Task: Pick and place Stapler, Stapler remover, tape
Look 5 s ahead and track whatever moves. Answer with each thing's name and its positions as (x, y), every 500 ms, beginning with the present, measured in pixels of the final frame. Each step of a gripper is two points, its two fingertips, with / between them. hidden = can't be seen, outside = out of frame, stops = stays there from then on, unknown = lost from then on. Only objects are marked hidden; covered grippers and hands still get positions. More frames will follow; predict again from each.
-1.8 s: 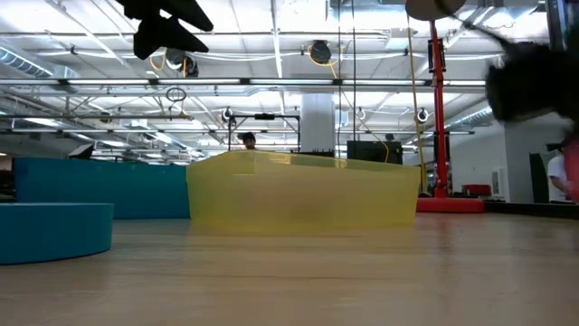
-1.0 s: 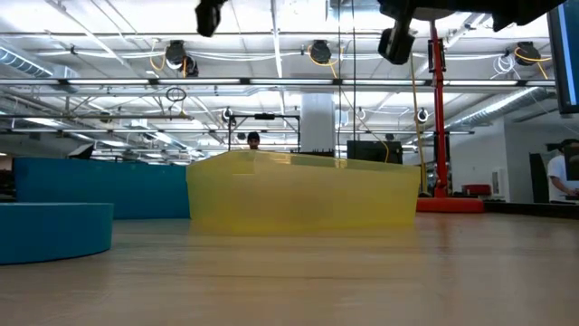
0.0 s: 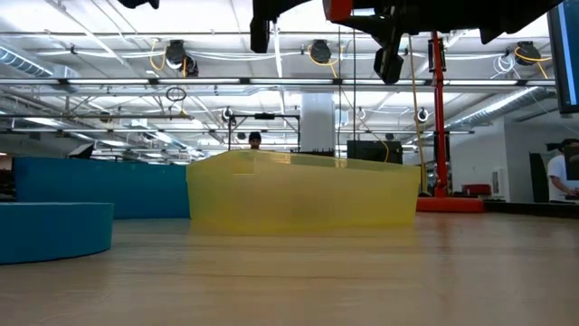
red tape roll: (338, 5) (301, 38) (265, 70) (242, 90) hidden hidden hidden hidden hidden hidden hidden
robot's left gripper: outside outside (327, 17)/(328, 11) (228, 114)/(231, 112) (189, 181)/(192, 180) (188, 212)/(194, 212) (185, 210)/(204, 209) (200, 150)/(223, 137) (150, 105)/(168, 62) (48, 203)/(81, 170) (17, 259)/(58, 239)
robot's right gripper: (333, 11)/(333, 17) (319, 26)/(319, 31) (329, 27)/(328, 52) (347, 56)/(348, 84) (347, 56)/(347, 84) (346, 54)/(347, 82) (346, 54)/(347, 82) (346, 53)/(346, 81) (345, 50)/(344, 78) stops

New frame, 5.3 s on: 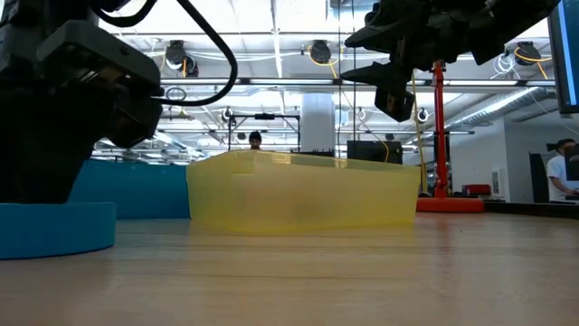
blue tape roll: (41, 230) (119, 101) (192, 41) (150, 129) hidden hidden hidden hidden hidden hidden hidden
robot's left gripper: (13, 260)/(47, 248) (106, 151)/(113, 145) (197, 56)/(200, 52) (143, 136)/(147, 136) (125, 182)/(129, 184) (116, 197)/(119, 199) (119, 197)/(125, 200) (115, 193)/(130, 201) (158, 124)/(178, 117) (109, 26)/outside outside

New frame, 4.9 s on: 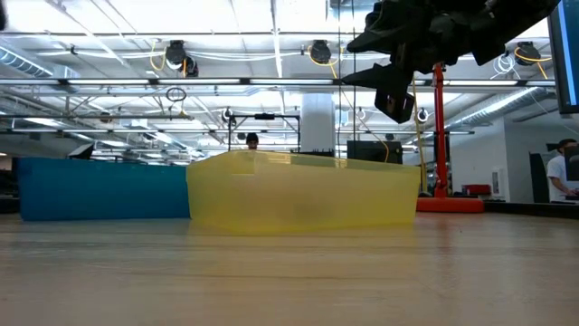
orange tape roll: hidden hidden hidden hidden hidden hidden hidden (118, 68) (151, 137) hidden hidden
robot's left gripper: outside outside outside outside outside outside outside (129, 91)/(131, 89) (152, 144)/(154, 145) (150, 186)/(152, 187) (152, 197)/(154, 198)

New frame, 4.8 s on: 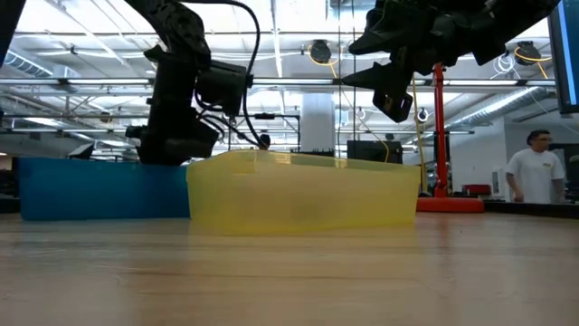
robot's left gripper: (153, 194)/(155, 195) (147, 194)/(157, 199) (165, 135)/(181, 132) (154, 34)/(164, 17) (133, 61)/(141, 40) (175, 97)/(181, 74) (143, 81)/(146, 59) (138, 99)/(141, 78) (127, 98)/(128, 78) (141, 88)/(133, 63) (143, 100)/(130, 78)
robot's right gripper: (347, 54)/(345, 81) (347, 54)/(345, 81) (347, 54)/(345, 81) (349, 50)/(344, 76) (389, 10)/(380, 33) (441, 16)/(427, 40) (464, 26)/(450, 48) (470, 41)/(455, 62) (469, 58)/(455, 79) (470, 50)/(454, 69) (478, 48)/(460, 68)

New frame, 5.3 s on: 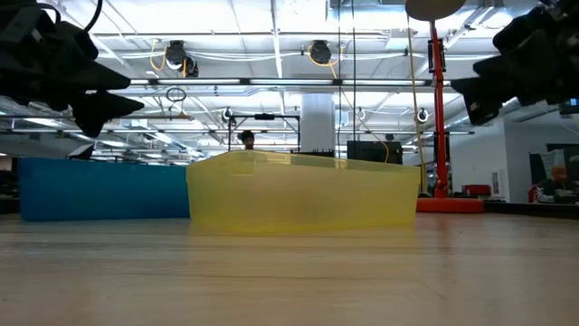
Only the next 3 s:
robot's right gripper: (470, 67)/(453, 83) (461, 92)/(447, 107) stops

